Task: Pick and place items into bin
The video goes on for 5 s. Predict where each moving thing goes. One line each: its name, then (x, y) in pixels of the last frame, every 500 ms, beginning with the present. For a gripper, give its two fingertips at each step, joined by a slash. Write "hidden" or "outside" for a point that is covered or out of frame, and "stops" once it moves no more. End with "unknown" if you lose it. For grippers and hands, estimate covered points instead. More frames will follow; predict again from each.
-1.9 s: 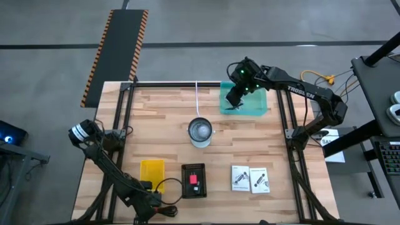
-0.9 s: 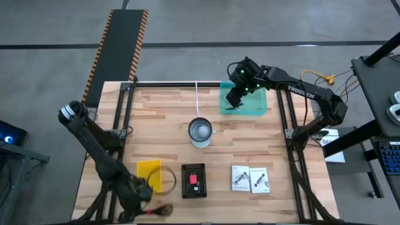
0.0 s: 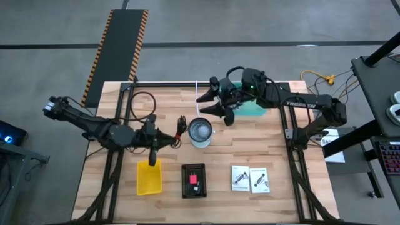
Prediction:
black cable bundle with red tie: (179, 132) (189, 115) (192, 108) (193, 105) (197, 104) (197, 104) (201, 102) (219, 97) (237, 92) (241, 96) (236, 99)
robot's left gripper: (176, 138)/(176, 139) (189, 120)/(189, 121) (198, 115)/(198, 116) (193, 109)/(193, 110) (200, 112)/(200, 112) (201, 111)/(201, 112) (200, 110)/(202, 113) (196, 106)/(201, 117) (186, 103)/(191, 113) stops
robot's right gripper: (199, 109)/(196, 101) (197, 109)/(195, 96) (197, 108)/(195, 97) (200, 108)/(197, 95) (197, 106)/(195, 94) (196, 101)/(195, 96) (196, 99)/(196, 98) (205, 88)/(205, 88) (235, 82)/(235, 82) (239, 87)/(240, 85) (238, 92)/(242, 88)

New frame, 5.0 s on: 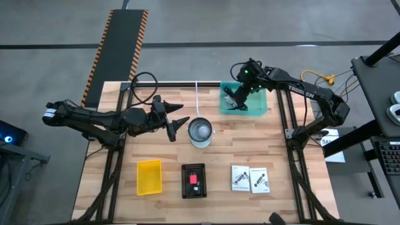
robot's right gripper: (238, 92)/(242, 88) (234, 121)/(237, 120) (243, 154)/(246, 151) (247, 173)/(254, 169) (240, 177)/(248, 174) (241, 182)/(249, 179) (246, 178)/(254, 175) (249, 177)/(257, 174) (243, 174)/(251, 171) (248, 177)/(255, 172) (246, 175)/(251, 171)

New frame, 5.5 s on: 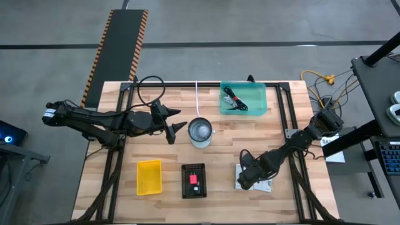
white product box: (244, 177) (243, 180) (244, 184) (238, 174) (228, 153) (223, 129) (222, 127) (220, 125) (219, 124) (218, 123) (212, 122)
robot's left gripper: (181, 111)/(187, 121) (181, 111)/(187, 121) (181, 111)/(187, 121) (182, 112)/(187, 122) (186, 117)/(191, 125) (205, 124)/(208, 134) (209, 123)/(212, 133) (212, 124)/(215, 133) (211, 120)/(215, 128) (213, 123)/(213, 124) (210, 120)/(210, 120)
robot's right gripper: (249, 178)/(253, 174) (247, 184)/(252, 179) (250, 182)/(252, 180) (246, 177)/(246, 177) (232, 146)/(232, 146) (228, 125)/(228, 125) (227, 122)/(227, 122) (225, 121)/(225, 121) (224, 121)/(224, 121) (224, 121)/(224, 121) (223, 122)/(229, 117)

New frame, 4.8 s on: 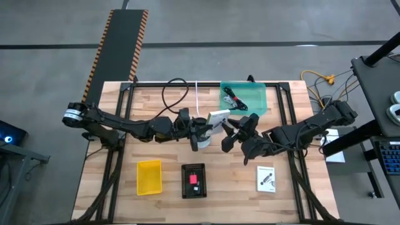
white product box: (217, 123) (206, 121) (189, 137) (172, 155) (161, 166) (152, 175) stops
robot's left gripper: (212, 122)/(212, 123) (201, 119)/(201, 119) (184, 137)/(184, 137) (169, 155)/(169, 155) (154, 170)/(155, 170) (150, 177)/(151, 177) (148, 176)/(149, 176) (147, 176)/(152, 177) (154, 163)/(159, 163) (155, 148)/(159, 150) (156, 148)/(159, 150)
robot's right gripper: (222, 123)/(226, 120) (236, 113)/(243, 108) (252, 105)/(259, 100) (253, 110)/(259, 104) (253, 111)/(259, 106) (253, 111)/(259, 106) (253, 111)/(259, 106) (253, 111)/(259, 106) (251, 120)/(257, 115) (270, 160)/(277, 158) (282, 175)/(290, 173)

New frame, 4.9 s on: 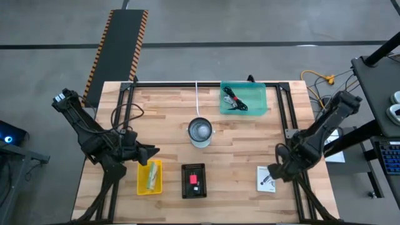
white product box: (266, 179) (266, 179) (266, 179) (265, 179) (256, 163) (248, 147) (238, 132) (226, 127) (219, 126) (209, 133) (188, 153)
robot's left gripper: (156, 148)/(159, 150) (156, 148)/(160, 150) (156, 149)/(160, 151) (156, 150)/(160, 151) (157, 150)/(160, 152) (163, 144)/(166, 148) (189, 135)/(192, 142) (211, 129)/(215, 136) (215, 122)/(218, 128) (215, 120)/(216, 121) (193, 137)/(194, 138)
robot's right gripper: (282, 175)/(290, 172) (274, 182)/(282, 180) (273, 183)/(279, 181) (273, 184)/(276, 183) (271, 182)/(271, 182) (251, 154)/(251, 154) (243, 130)/(243, 130) (232, 124)/(232, 124) (228, 124)/(228, 124) (228, 121)/(230, 118) (230, 119)/(236, 111)

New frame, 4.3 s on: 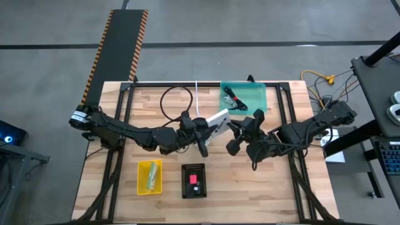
white product box: (217, 126) (196, 145) (175, 165) (162, 173) (155, 174) (148, 176) stops
robot's left gripper: (216, 122)/(216, 123) (207, 122)/(207, 123) (176, 162)/(176, 162) (149, 177)/(149, 177) (132, 175)/(133, 175) (137, 174)/(139, 174) (143, 176)/(144, 176) (140, 175)/(147, 176) (161, 140)/(164, 142) (180, 127)/(180, 127) (159, 129)/(159, 129)
robot's right gripper: (228, 122)/(229, 121) (228, 120)/(234, 113) (232, 117)/(238, 110) (232, 114)/(238, 107) (232, 113)/(238, 106) (232, 113)/(238, 107) stops

